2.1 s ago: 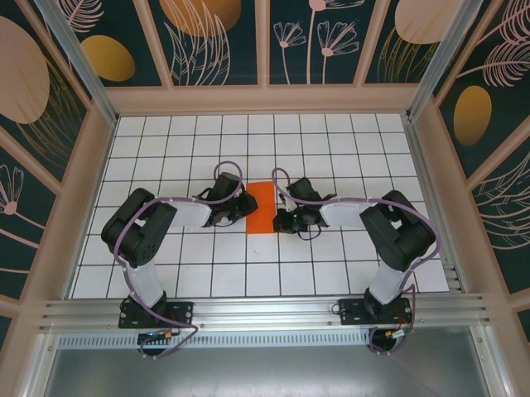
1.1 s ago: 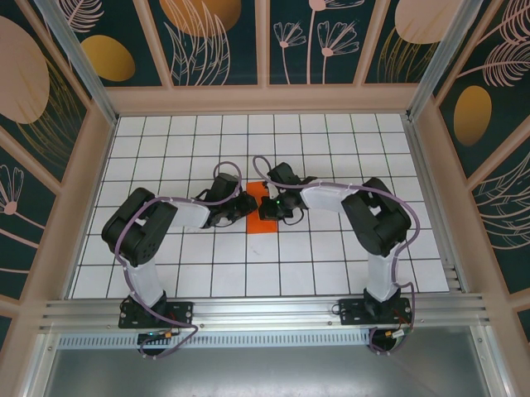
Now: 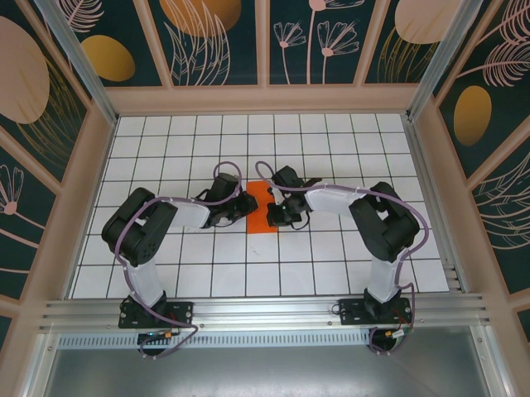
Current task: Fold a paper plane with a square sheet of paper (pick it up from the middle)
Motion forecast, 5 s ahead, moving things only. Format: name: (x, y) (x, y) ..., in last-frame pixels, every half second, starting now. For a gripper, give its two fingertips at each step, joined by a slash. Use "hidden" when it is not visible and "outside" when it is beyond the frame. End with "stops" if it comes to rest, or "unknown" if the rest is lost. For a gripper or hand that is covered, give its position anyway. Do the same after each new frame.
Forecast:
robot's right gripper: (271, 224)/(271, 224) (268, 224)/(269, 224) (273, 229)/(274, 229) (279, 234)/(280, 234) (279, 208)/(283, 209) (268, 202)/(271, 203) (270, 208)/(274, 209) (272, 206)/(276, 207) (270, 198)/(273, 198) (267, 207)/(270, 207) (270, 207)/(274, 207)

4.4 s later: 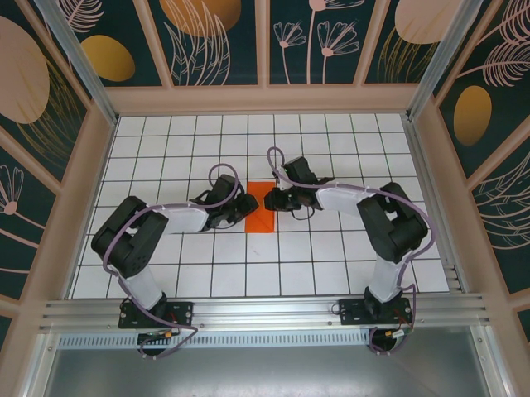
orange folded paper: (260, 208) (262, 207) (263, 206) (264, 205) (264, 205) (247, 194) (225, 179) (209, 184) (227, 189) (231, 193) (235, 195)
robot's left gripper: (250, 209)/(256, 205) (248, 213)/(257, 206) (251, 211)/(260, 205) (252, 210)/(260, 204) (257, 208)/(262, 204) (258, 204)/(258, 204) (231, 174)/(231, 174) (205, 182)/(205, 182) (231, 194)/(233, 194) (242, 191)/(255, 192) (218, 190)/(239, 182)
robot's right gripper: (265, 205)/(269, 205) (270, 207)/(273, 207) (270, 207)/(274, 207) (275, 206)/(278, 206) (275, 206)/(278, 206) (278, 195)/(285, 197) (290, 173)/(309, 176) (297, 170)/(320, 175) (306, 170)/(329, 177) (306, 174)/(327, 183) (266, 193)/(284, 199)

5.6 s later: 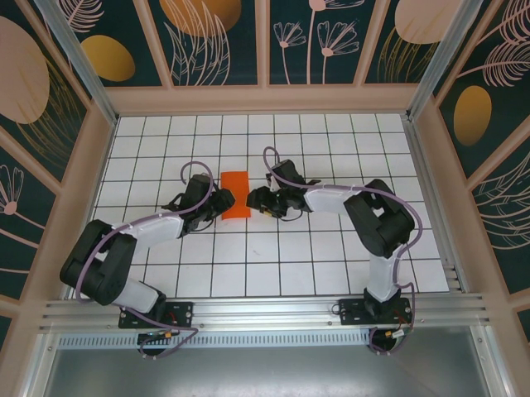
orange folded paper: (235, 195) (235, 195) (234, 194) (244, 202) (244, 205) (242, 206) (242, 207) (236, 204) stops
robot's left gripper: (221, 204)/(230, 198) (221, 203)/(230, 197) (220, 204)/(229, 198) (230, 201)/(237, 197) (232, 205)/(238, 201) (231, 204)/(237, 200) (234, 211)/(240, 208) (231, 206)/(238, 202) (226, 199)/(233, 196) (226, 203)/(232, 200) (226, 203)/(232, 200)
robot's right gripper: (248, 205)/(261, 211) (243, 208)/(255, 213) (241, 212)/(246, 214) (260, 222)/(261, 222) (263, 226)/(265, 226) (260, 222)/(263, 223) (257, 218)/(259, 219) (249, 213)/(250, 213) (248, 212)/(249, 213) (241, 210)/(243, 211) (237, 210)/(239, 211)

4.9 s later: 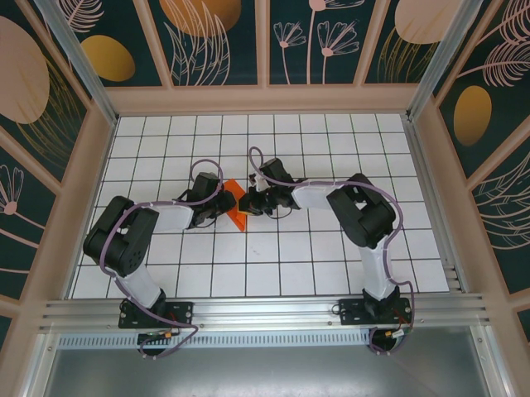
robot's left gripper: (226, 203)/(232, 200) (222, 197)/(229, 193) (222, 199)/(226, 198) (222, 199)/(226, 198) (222, 199)/(227, 198) (222, 199)/(227, 197) (223, 199)/(227, 197) (223, 199)/(227, 197) (223, 199)/(227, 197) (218, 196)/(226, 192) (222, 203)/(226, 201)

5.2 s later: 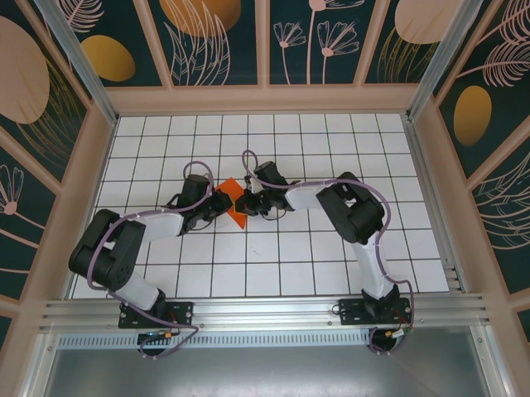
robot's right gripper: (236, 210)/(236, 211) (236, 210)/(236, 211) (241, 215)/(242, 215) (241, 222)/(242, 222) (244, 226)/(245, 226) (244, 226)/(245, 226) (242, 229)/(243, 229) (240, 230)/(241, 230) (240, 227)/(242, 227) (242, 209)/(243, 209) (243, 207)/(244, 207)

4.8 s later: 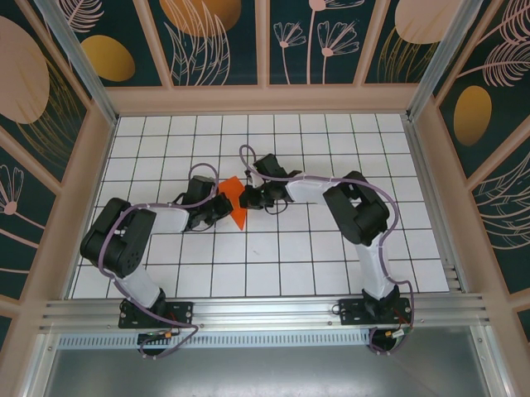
orange folded paper: (234, 201) (238, 200) (244, 203) stops
robot's left gripper: (230, 207)/(230, 207) (230, 203)/(232, 202) (231, 212)/(234, 210) (247, 225)/(249, 224) (245, 229)/(245, 229) stops
robot's right gripper: (241, 205)/(242, 206) (244, 207)/(245, 207) (252, 213)/(252, 214) (252, 213)/(252, 214) (251, 212)/(251, 212) (247, 215)/(247, 215) (249, 221)/(250, 221) (254, 214)/(254, 214) (261, 204)/(262, 204) (272, 190)/(273, 190) (253, 209)/(254, 209)

